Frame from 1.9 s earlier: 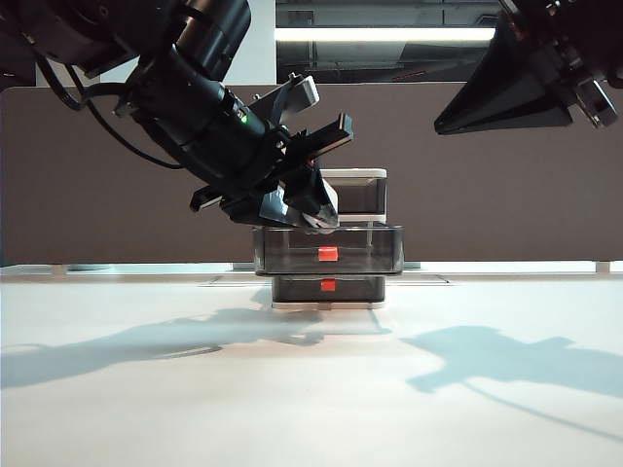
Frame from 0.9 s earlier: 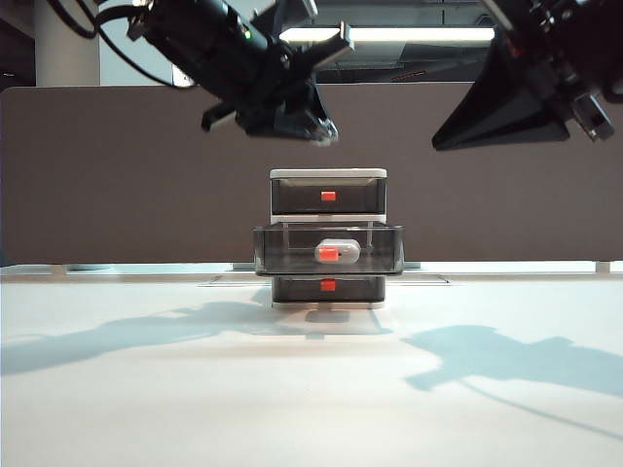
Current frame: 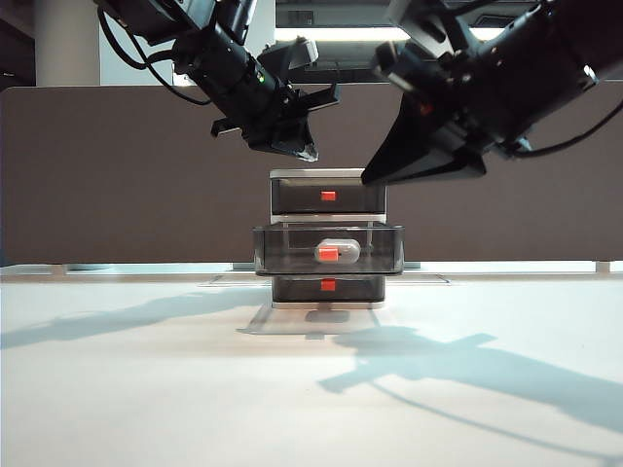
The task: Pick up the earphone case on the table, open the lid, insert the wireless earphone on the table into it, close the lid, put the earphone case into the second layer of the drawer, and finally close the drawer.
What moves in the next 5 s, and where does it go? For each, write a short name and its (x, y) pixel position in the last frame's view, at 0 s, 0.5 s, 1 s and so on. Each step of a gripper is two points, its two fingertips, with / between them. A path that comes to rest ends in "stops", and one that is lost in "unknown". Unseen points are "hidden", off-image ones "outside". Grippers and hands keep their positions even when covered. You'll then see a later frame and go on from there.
robot's left gripper: (311, 151)/(313, 151) (312, 171)/(314, 171) (312, 171)/(314, 171) (312, 171)/(314, 170) (313, 171)/(314, 170) (313, 171)/(314, 170) (312, 171)/(314, 171) (312, 171)/(314, 171) (290, 98)/(292, 97) (210, 60)/(212, 59) (113, 66)/(115, 65)
robot's right gripper: (373, 181)/(374, 181) (363, 236)/(364, 236) (345, 250)/(346, 250) (351, 236)/(351, 237) (345, 245)/(346, 245) (347, 240)/(347, 240) (341, 234)/(341, 234) (336, 239)/(337, 239) (380, 152)/(380, 152) (508, 105)/(509, 105) (516, 113)/(516, 113)

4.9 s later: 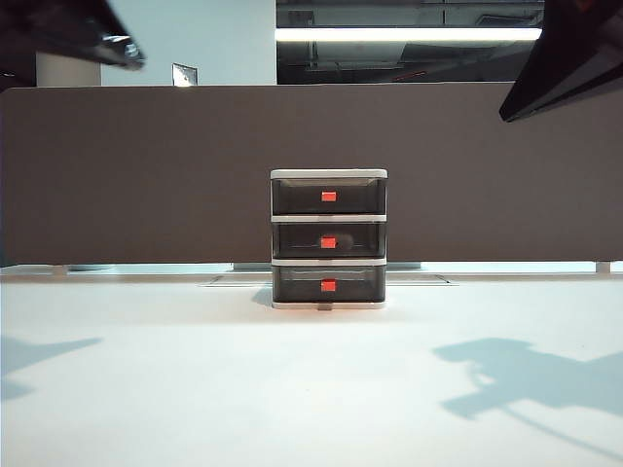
robot's left gripper: (128, 64)/(130, 62) (46, 55)/(48, 53) outside outside outside stops
robot's right gripper: (516, 113)/(516, 113) (517, 112)/(518, 112) (517, 112)/(518, 112) (517, 111)/(518, 111) (517, 111)/(518, 111) (517, 111)/(518, 111) (548, 107)/(549, 107) outside outside outside outside

